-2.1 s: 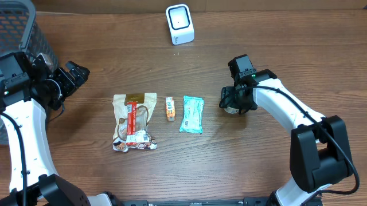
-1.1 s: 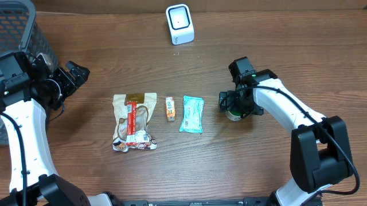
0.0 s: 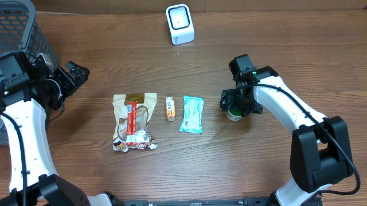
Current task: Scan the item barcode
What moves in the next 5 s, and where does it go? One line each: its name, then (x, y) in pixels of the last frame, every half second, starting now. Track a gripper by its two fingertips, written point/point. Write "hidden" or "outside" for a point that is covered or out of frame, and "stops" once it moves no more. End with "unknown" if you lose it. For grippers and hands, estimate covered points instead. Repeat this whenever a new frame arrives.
green-lidded jar: (235, 110) (235, 110) (235, 110) (235, 110) (235, 110) (235, 110) (236, 111) (237, 100) (240, 72) (225, 19) (212, 13)
robot's right gripper: (229, 110)/(252, 109) (229, 111)/(250, 111) (229, 113)/(250, 112) (229, 113)/(250, 113) (230, 114)/(249, 114) (229, 113)/(249, 113) (231, 113)/(248, 113) (233, 110)/(250, 110) (232, 76)/(251, 76) (217, 25)/(236, 25) (196, 5)/(212, 5)

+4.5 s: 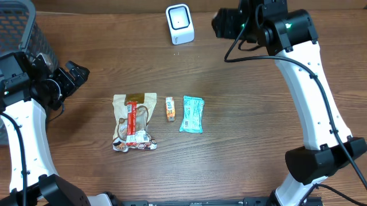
green-lidded jar: (225, 19) (212, 13) (200, 8) (187, 2) (186, 7) (188, 4) (185, 7) (255, 31) (271, 54) (281, 76) (281, 87)
robot's right gripper: (217, 25)/(236, 25) (196, 5)/(212, 5) outside (180, 6)/(194, 5) (180, 13)/(194, 11) (179, 8)/(193, 8) (181, 6)/(195, 7) outside/(240, 4) (272, 65)/(290, 72) (274, 84)/(291, 89) (275, 95)/(292, 101)

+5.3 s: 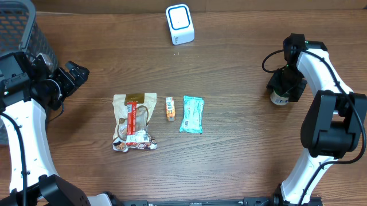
robot's right gripper: (276, 95)/(292, 101) (273, 95)/(295, 103) (278, 78)/(302, 86) (234, 74)/(254, 79) (182, 104)/(201, 101) (154, 120)/(172, 113) (149, 114)/(167, 107) (183, 96)/(188, 96) (185, 105)/(185, 105) (179, 108)/(180, 107) (181, 107)/(182, 106)

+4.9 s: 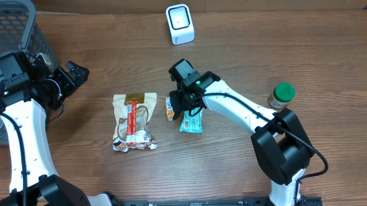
small orange pack: (170, 109) (170, 109) (170, 109) (169, 109) (168, 109) (165, 110) (161, 114) stops
robot's right gripper: (181, 107)/(182, 106) (180, 108)/(181, 108) (182, 106)/(183, 106) (180, 109)/(182, 109) (177, 110)/(179, 110) (175, 111)/(178, 110) (173, 110)/(176, 109) (171, 112)/(177, 111) (166, 114)/(172, 113) stops

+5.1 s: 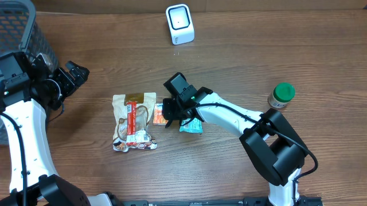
small orange pack: (161, 114) (162, 114) (162, 114) (162, 114) (166, 110) (173, 102) (186, 59) (193, 10) (186, 2) hidden (189, 8)
robot's right gripper: (167, 114)/(174, 114) (168, 116)/(173, 116) (168, 116)/(173, 116) (170, 117)/(172, 117) (171, 116)/(171, 116) (182, 103)/(182, 103) (198, 58)/(198, 58) (205, 12)/(205, 12) (192, 0)/(193, 0) (189, 5)/(189, 5) (191, 12)/(191, 12)

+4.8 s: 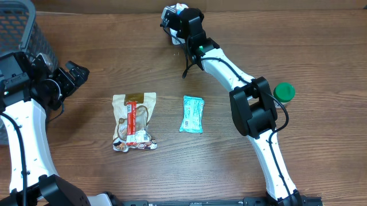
small orange pack: (181, 10) (203, 6) (225, 2) (248, 68) (252, 90) (253, 90) (253, 90) (253, 90) hidden hidden hidden
robot's right gripper: (189, 13)/(189, 13) (194, 3)/(194, 3) (239, 9)/(239, 9) (259, 73)/(259, 73) (256, 86)/(262, 85) (233, 93)/(246, 93) (203, 111)/(216, 112) (186, 128)/(202, 128) (170, 134)/(188, 134) (181, 100)/(206, 102) (202, 88)/(228, 96)

